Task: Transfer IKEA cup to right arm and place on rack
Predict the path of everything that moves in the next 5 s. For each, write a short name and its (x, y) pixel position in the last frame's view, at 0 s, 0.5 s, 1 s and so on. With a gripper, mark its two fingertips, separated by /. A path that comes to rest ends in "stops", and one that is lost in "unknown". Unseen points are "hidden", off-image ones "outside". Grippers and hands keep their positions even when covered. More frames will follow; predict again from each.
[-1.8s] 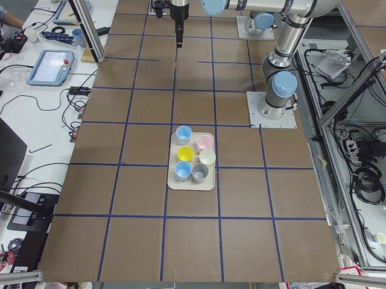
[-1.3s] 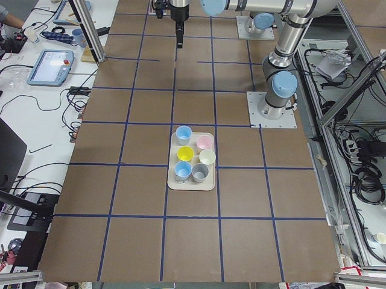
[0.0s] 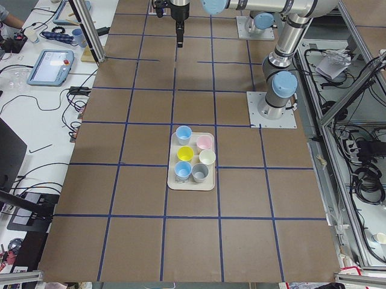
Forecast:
robot's left gripper: (180, 47)/(180, 35) (180, 46)/(181, 34) (180, 46)/(181, 34) (180, 50)/(182, 38) (180, 60)/(182, 47) (180, 68)/(183, 54) (179, 75)/(183, 61) (181, 98)/(185, 82) (181, 131)/(184, 113) (179, 160)/(183, 141) (170, 179)/(175, 160)

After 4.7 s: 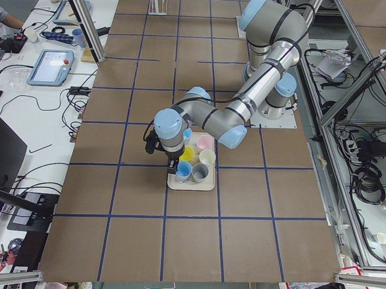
light blue cup: (183, 171) (183, 171) (183, 171) (183, 171) (183, 171) (182, 168) (181, 164) (180, 159) (178, 121) (176, 73) (173, 41)
robot's left gripper: (175, 170)/(180, 151) (169, 183)/(175, 164) (172, 185)/(179, 167) (177, 187)/(184, 169) (178, 188)/(184, 171) (181, 181)/(182, 178) (180, 180)/(181, 180) (177, 172)/(177, 172) (173, 136)/(174, 135) (175, 81)/(175, 80) (178, 50)/(178, 50)

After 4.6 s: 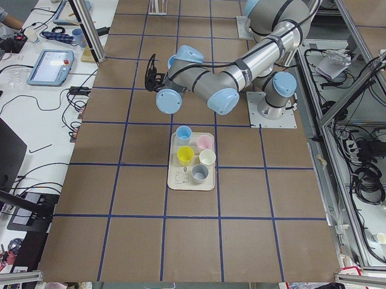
light blue cup: (176, 64) (173, 36) (171, 13) (174, 7) (178, 5) (180, 4) (181, 3) (182, 3) (182, 3) (182, 3) hidden
robot's left gripper: (176, 73)/(176, 72) (177, 45)/(177, 44) (171, 18)/(171, 18) (173, 14)/(173, 13) (176, 10)/(177, 10) (178, 9)/(179, 9) (179, 9)/(179, 8) (179, 9)/(179, 8) (180, 9)/(180, 8) (180, 9)/(180, 8) (178, 15)/(182, 1)
robot's right gripper: outside outside outside outside outside/(184, 0) outside/(186, 2) outside/(186, 5) outside/(185, 4) outside/(182, 4) stops

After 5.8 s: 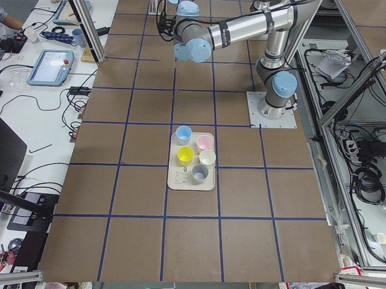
robot's left gripper: (177, 16)/outside (177, 20)/(180, 1) (178, 34)/(180, 14) (180, 50)/(181, 32) (180, 48)/(180, 33) (182, 48)/(180, 36) (177, 42)/(175, 30) (177, 41)/(178, 29) stops

